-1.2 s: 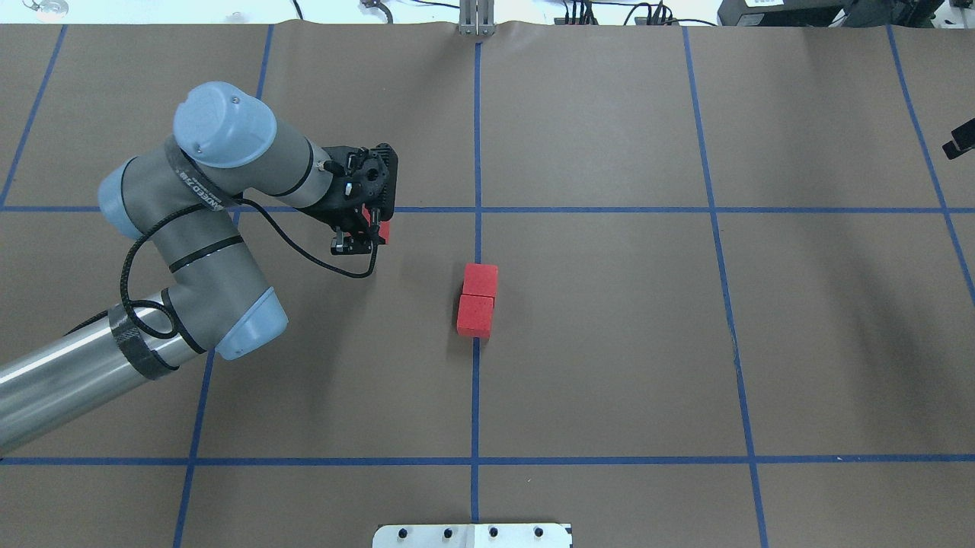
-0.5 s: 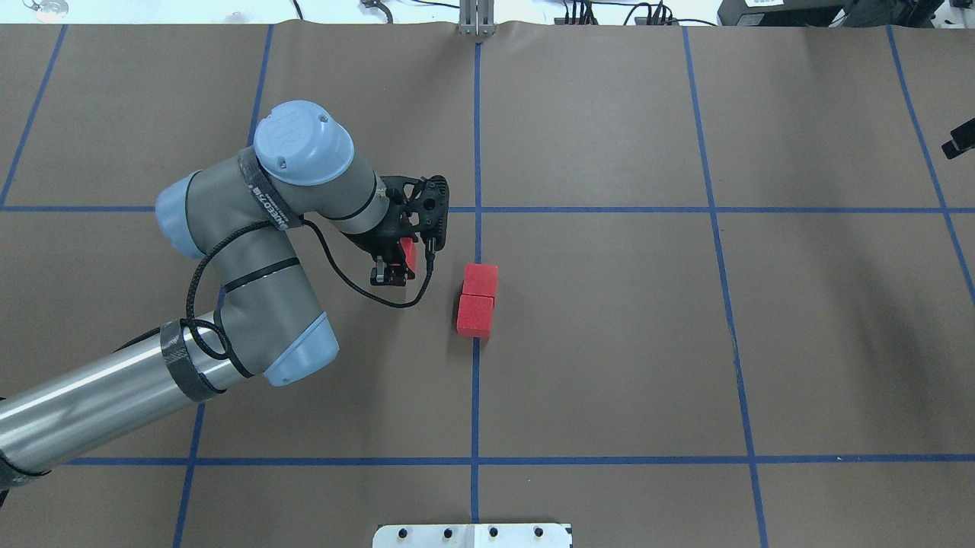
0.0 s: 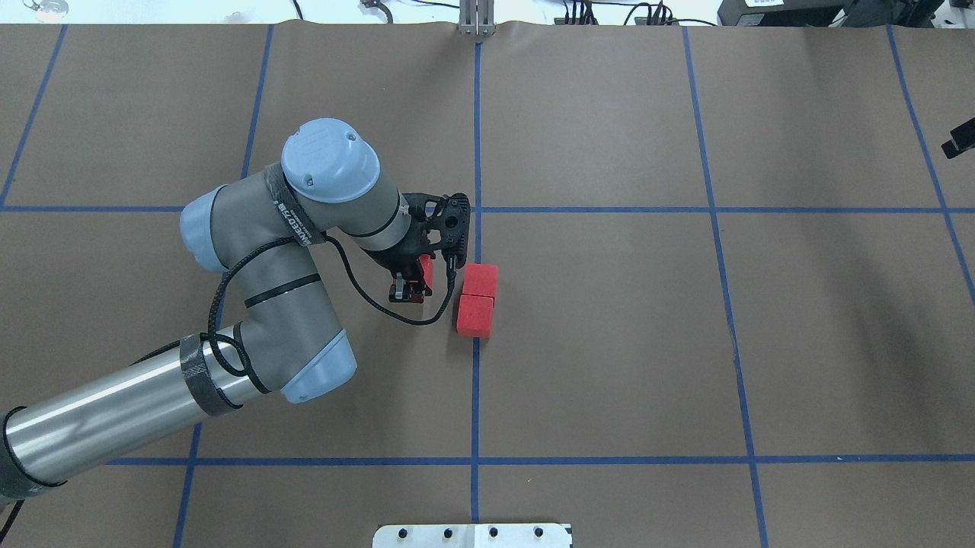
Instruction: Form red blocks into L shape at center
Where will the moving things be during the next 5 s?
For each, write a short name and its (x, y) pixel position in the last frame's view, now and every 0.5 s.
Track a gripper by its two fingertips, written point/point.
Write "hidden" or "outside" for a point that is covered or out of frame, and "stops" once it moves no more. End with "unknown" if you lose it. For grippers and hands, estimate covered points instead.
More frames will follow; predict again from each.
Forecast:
red cube block: (417, 276) (432, 277) (443, 280) stops
robot's left gripper: (431, 260)/(427, 292) (444, 264)/(440, 296) (458, 262)/(455, 294) (460, 261)/(457, 294) (462, 260)/(457, 297) (464, 256)/(459, 297) (439, 186)/(435, 243) (313, 109)/(322, 163) (148, 89)/(177, 131) outside outside
robot's right gripper: (953, 150)/outside (953, 150)/outside (953, 150)/outside (953, 151)/outside (953, 151)/outside (953, 151)/outside (953, 151)/outside (957, 155)/outside outside outside outside

